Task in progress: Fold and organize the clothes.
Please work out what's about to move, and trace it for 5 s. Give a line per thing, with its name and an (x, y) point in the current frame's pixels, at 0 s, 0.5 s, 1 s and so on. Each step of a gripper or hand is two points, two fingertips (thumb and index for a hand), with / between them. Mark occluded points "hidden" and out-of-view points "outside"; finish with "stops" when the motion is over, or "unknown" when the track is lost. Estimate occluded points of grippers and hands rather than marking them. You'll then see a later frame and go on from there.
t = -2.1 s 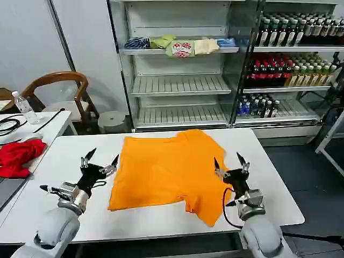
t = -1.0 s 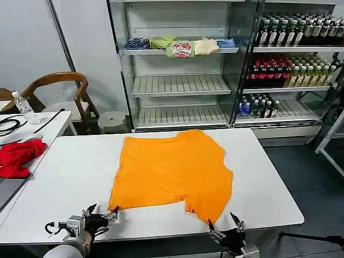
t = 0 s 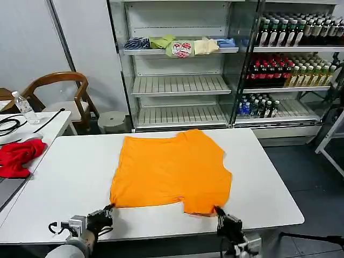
orange T-shirt: (175, 172) (174, 168) (174, 164) (173, 160) (173, 160) (173, 160) (173, 163) (172, 175) (170, 188) (168, 191) (168, 191)
dark drink bottle with white cap: hidden hidden hidden hidden hidden hidden hidden hidden (287, 103) (280, 109) (280, 109)
dark drink bottle with white cap: hidden hidden hidden hidden hidden hidden hidden hidden (305, 92) (285, 114) (290, 112)
dark drink bottle with white cap: hidden hidden hidden hidden hidden hidden hidden hidden (310, 98) (286, 121) (289, 127)
human hand on the left: outside outside outside outside outside outside outside outside (309, 98)/(302, 100) (288, 123)/(282, 124) (291, 128)/(285, 130)
human hand on the right: outside outside outside outside outside outside outside outside (294, 103)/(293, 99) (289, 110)/(287, 106) (291, 112)/(290, 108)
robot's left gripper: (113, 202)/(113, 202) (117, 181)/(117, 181) (118, 169)/(118, 169) (110, 164)/(126, 164) (108, 170)/(125, 170) (118, 181)/(118, 181) (118, 183)/(118, 183) (114, 200)/(114, 200) (96, 215)/(117, 218) (100, 190)/(119, 192) (108, 167)/(125, 169)
robot's right gripper: (218, 199)/(218, 199) (218, 175)/(218, 175) (214, 162)/(214, 162) (207, 158)/(223, 153) (223, 170)/(228, 169) (225, 182)/(225, 182) (226, 185)/(226, 185) (231, 202)/(231, 202) (229, 212)/(249, 206) (219, 181)/(238, 177) (200, 152)/(216, 149)

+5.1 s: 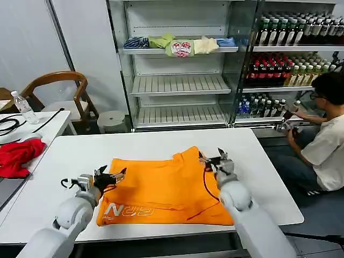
orange T-shirt: (168, 191) (168, 191) (168, 191) (168, 191) (168, 191) (168, 191) (168, 191) (168, 194) (167, 197) (167, 199) (167, 200)
dark drink bottle with white cap: (291, 111) (285, 110) (281, 109) (281, 108) (280, 108) (280, 108) (277, 107) stops
dark drink bottle with white cap: (289, 128) (291, 125) (292, 121) (290, 118) (288, 117) (289, 107) (282, 108) stops
human hand on the left: (291, 129)/(285, 131) (295, 128)/(288, 128) (297, 124)/(289, 124) (295, 121)/(287, 121) (293, 121)/(285, 121) (289, 128)/(280, 129) (292, 144)/(285, 146) outside outside outside outside
human hand on the right: (292, 113)/(291, 109) (289, 112)/(287, 108) (291, 113)/(289, 109) (290, 113)/(289, 109) (288, 113)/(286, 109) (287, 112)/(289, 107) (282, 111)/(284, 107) outside outside outside outside
robot's left gripper: (109, 165)/(125, 166) (112, 158)/(113, 158) (114, 161)/(114, 161) (116, 160)/(116, 160) (117, 161)/(117, 161) (118, 162)/(118, 162) (115, 162)/(115, 162) (112, 169)/(112, 169) (109, 176)/(109, 176) (108, 183)/(108, 183) (98, 185)/(116, 187)
robot's right gripper: (197, 148)/(213, 145) (192, 146)/(196, 145) (191, 147)/(191, 147) (191, 147)/(191, 147) (196, 149)/(196, 149) (195, 150)/(195, 150) (197, 146)/(197, 146) (205, 157)/(205, 157) (210, 167)/(210, 167) (214, 174)/(214, 174) (208, 187)/(225, 183)

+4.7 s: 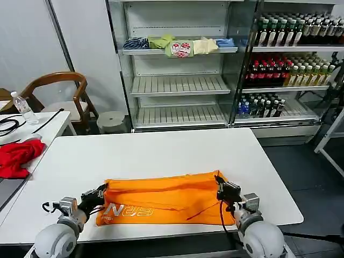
orange T-shirt: (167, 200) (167, 200) (167, 200) (167, 200) (150, 200) (129, 199) (126, 198) (135, 198) (139, 198) stops
robot's left gripper: (107, 183)/(107, 183) (96, 186)/(114, 187) (92, 188)/(111, 187) (105, 193)/(105, 193) (110, 196)/(110, 196) (79, 189)/(79, 189) (72, 174)/(72, 174) (119, 180)/(119, 180) (141, 177)/(141, 177) (143, 173)/(161, 174) (125, 161)/(144, 162)
robot's right gripper: (216, 178)/(216, 178) (211, 190)/(229, 186) (221, 193)/(240, 189) (222, 200)/(240, 195) (223, 200)/(241, 196) (224, 197)/(242, 193) (230, 178)/(250, 173) (244, 175)/(265, 170) (246, 176)/(267, 172) (246, 177)/(267, 173) (242, 175)/(263, 171)

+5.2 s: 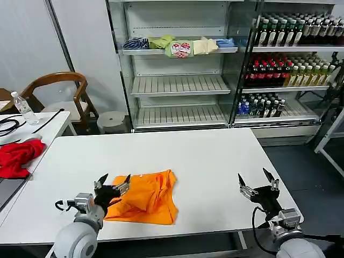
orange T-shirt: (142, 198) (142, 198) (144, 198) (148, 198) (130, 193) (61, 189) (87, 193) (122, 191) (159, 188) (167, 189) (167, 189)
brown tea bottle with white cap: hidden hidden hidden hidden hidden hidden hidden hidden (289, 104) (287, 107) (282, 108)
brown tea bottle with white cap: hidden hidden hidden hidden hidden hidden hidden hidden (306, 103) (295, 119) (294, 123)
human hand on the left: outside outside outside outside outside outside outside outside (304, 105)/(299, 105) (292, 122)/(287, 122) (295, 129)/(289, 128)
human hand on the right: outside outside outside outside outside outside outside outside (294, 92)/(292, 88) (290, 105)/(292, 100) (284, 108)/(286, 103)
robot's left gripper: (111, 172)/(130, 172) (103, 188)/(121, 187) (113, 191)/(113, 191) (120, 194)/(120, 194) (106, 179)/(106, 179) (42, 167)/(42, 167) (84, 169)/(84, 169) (154, 175)/(154, 175) (174, 163)/(192, 163) (172, 144)/(190, 144) (104, 141)/(123, 144)
robot's right gripper: (240, 174)/(261, 170) (242, 175)/(263, 171) (241, 176)/(262, 172) (241, 178)/(262, 174) (240, 176)/(261, 171) (233, 170)/(254, 165) (238, 170)/(260, 165) (246, 171)/(268, 167) (244, 158)/(266, 153) (243, 150)/(265, 146) (235, 148)/(255, 144)

